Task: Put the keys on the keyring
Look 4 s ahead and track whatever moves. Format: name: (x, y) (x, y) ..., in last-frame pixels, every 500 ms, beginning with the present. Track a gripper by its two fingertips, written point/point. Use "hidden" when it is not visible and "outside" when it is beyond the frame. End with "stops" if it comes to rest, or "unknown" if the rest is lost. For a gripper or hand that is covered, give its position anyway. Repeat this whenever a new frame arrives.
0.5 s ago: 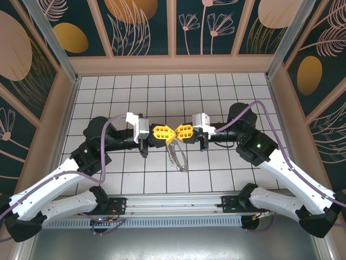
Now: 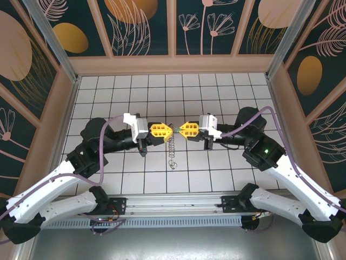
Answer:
metal keyring plate with rings: (172, 147) (167, 136) (161, 126) (162, 105) (162, 113) (176, 122) (178, 125) stops
key with green tag: (178, 131) (171, 119) (163, 108) hidden hidden hidden (181, 146) stops
robot's left gripper: (172, 131)/(172, 131) (168, 131)/(170, 138) (146, 131)/(160, 147) (136, 131)/(154, 140) (140, 122)/(160, 128) (146, 114)/(166, 122) (122, 115)/(143, 115) (93, 119)/(113, 113) (88, 124)/(107, 118)
robot's right gripper: (180, 130)/(180, 130) (176, 120)/(176, 120) (163, 107)/(163, 107) (157, 91)/(157, 91) (165, 111)/(165, 111) (181, 140)/(181, 140) (182, 132)/(196, 125) (225, 111)/(245, 111) (233, 115)/(252, 118)

